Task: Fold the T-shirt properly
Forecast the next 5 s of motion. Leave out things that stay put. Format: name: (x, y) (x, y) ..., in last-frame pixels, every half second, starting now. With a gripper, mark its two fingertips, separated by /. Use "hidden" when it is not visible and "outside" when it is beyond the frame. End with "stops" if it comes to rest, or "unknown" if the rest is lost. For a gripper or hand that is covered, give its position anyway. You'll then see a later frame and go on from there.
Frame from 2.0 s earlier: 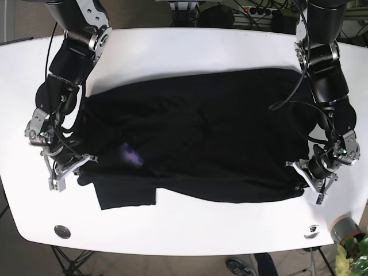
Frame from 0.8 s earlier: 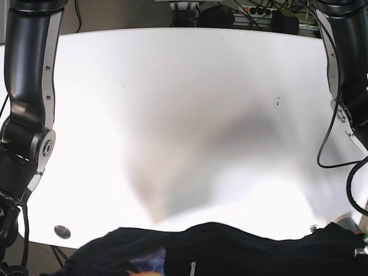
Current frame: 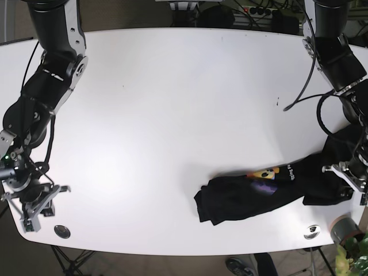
black T-shirt: (283, 183) (277, 181) (281, 176) (283, 172) (285, 167) (285, 166) (287, 162) (289, 158) (289, 156) (264, 152) (223, 134)
robot's left gripper: (342, 200)/(341, 200) (340, 158)/(339, 157) (348, 132)/(347, 132) (349, 110)/(348, 110) (343, 94)/(342, 93) (357, 110)/(336, 106) (331, 160)/(310, 155) (304, 193)/(283, 193) (286, 178)/(267, 178) (248, 168)/(229, 164) (208, 144)/(191, 131)
robot's right gripper: (49, 218)/(48, 218) (95, 187)/(87, 188) (161, 197)/(135, 201) (200, 191)/(176, 194) (206, 188)/(182, 190) (206, 190)/(181, 195) (204, 186)/(178, 191) (198, 173)/(172, 179) (196, 166)/(170, 173) (171, 179)/(144, 182) (129, 175)/(103, 174)

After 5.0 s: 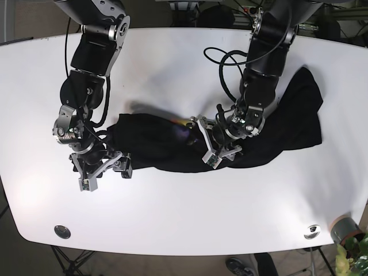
black T-shirt: (223, 134) (221, 129) (219, 125) (218, 126) (218, 126) (218, 126) (219, 126) (216, 126) (209, 159) (202, 191) (197, 212)
robot's left gripper: (208, 144)/(191, 131) (209, 148)/(191, 134) (213, 157)/(194, 142) (257, 156)/(234, 147) (318, 143)/(296, 145) (328, 132)/(310, 137) (315, 135)/(300, 138) (310, 137)/(309, 137) (327, 176)/(326, 176) (341, 226)/(340, 226) outside
robot's right gripper: (129, 175)/(103, 174) (107, 160)/(83, 156) (113, 145)/(95, 142) (114, 146)/(101, 143) (110, 144)/(108, 144) (110, 144)/(108, 144) (111, 146)/(110, 145) (109, 152)/(107, 152) (101, 181)/(100, 181) (62, 242)/(61, 242) outside

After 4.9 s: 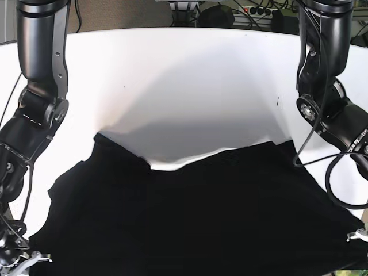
black T-shirt: (197, 217) (199, 191) (200, 164) (198, 150) (195, 179) (197, 221) (189, 241) (193, 231) (195, 177) (197, 148) (200, 136)
robot's left gripper: outside/(367, 263) outside (347, 182)/(346, 182) (327, 169)/(326, 169) (315, 217)/(314, 217) outside outside (359, 261)/(358, 261) (335, 195)/(334, 195) (329, 132)/(328, 132) (340, 100)/(340, 100)
robot's right gripper: outside (40, 256)/(38, 256) (60, 187)/(58, 187) (79, 165)/(77, 165) (68, 199)/(67, 199) (53, 266)/(51, 266) outside (34, 261)/(32, 261) (50, 183)/(49, 183) (74, 131)/(73, 131) (87, 87)/(86, 87)

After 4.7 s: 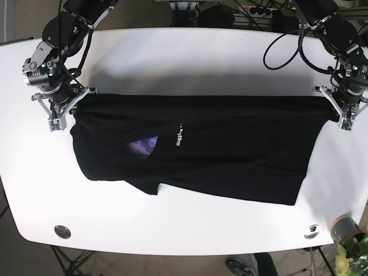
black T-shirt: (198, 143) (202, 132) (205, 122) stops
robot's left gripper: (337, 116)/(336, 116) (341, 101)/(340, 101) (339, 113)/(320, 107) (345, 133)/(326, 129) (341, 126)/(322, 122) (342, 142)/(323, 139) (333, 164)/(309, 166) (330, 166)/(308, 171) (323, 160)/(302, 164) (311, 164)/(290, 168) (296, 165)/(294, 165)
robot's right gripper: (76, 112)/(75, 112) (90, 81)/(89, 81) (93, 101)/(68, 100) (92, 144)/(71, 142) (101, 151)/(83, 148) (110, 150)/(105, 150) stops

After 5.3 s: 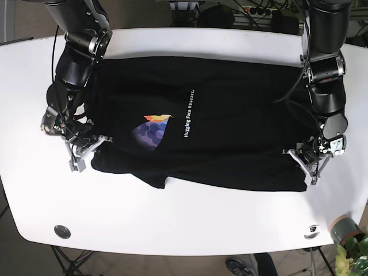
black T-shirt: (204, 121) (194, 143) (200, 220) (194, 243) (195, 213) (198, 176) (200, 157) (202, 138) (201, 130) stops
robot's left gripper: (295, 166)/(295, 166) (299, 200)/(299, 200) (319, 260)/(318, 260) outside (341, 230)/(340, 230) (332, 162)/(331, 162) (328, 123)/(327, 123) (331, 106)/(330, 106) (340, 97)/(320, 94) (349, 111)/(329, 109) (333, 89)/(316, 88)
robot's right gripper: (106, 148)/(105, 148) (86, 180)/(85, 180) (62, 255)/(61, 255) outside (53, 229)/(52, 230) (73, 150)/(71, 150) (85, 118)/(84, 118) (88, 96)/(87, 96) (109, 79)/(88, 82) (106, 96)/(84, 99) (105, 89)/(97, 89)

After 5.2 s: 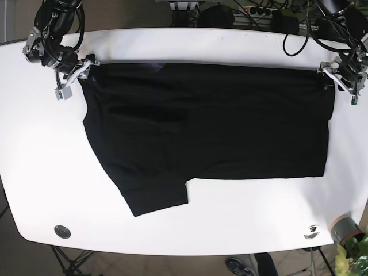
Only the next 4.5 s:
robot's left gripper: (339, 91)/(322, 89) (334, 88)/(317, 86) (346, 93)/(329, 91) (350, 106)/(331, 104) (344, 106)/(325, 103) (344, 106)/(325, 103) (353, 118)/(334, 119) (365, 154)/(350, 164) (341, 171)/(326, 179) (337, 163)/(321, 168)
robot's right gripper: (103, 78)/(94, 77) (93, 69)/(84, 69) (94, 73)/(84, 75) (106, 118)/(91, 117) (95, 169)/(79, 165) (104, 172)/(89, 166) (124, 173)/(109, 167) (129, 170)/(122, 167) (127, 166)/(125, 166) (126, 166)/(125, 166)

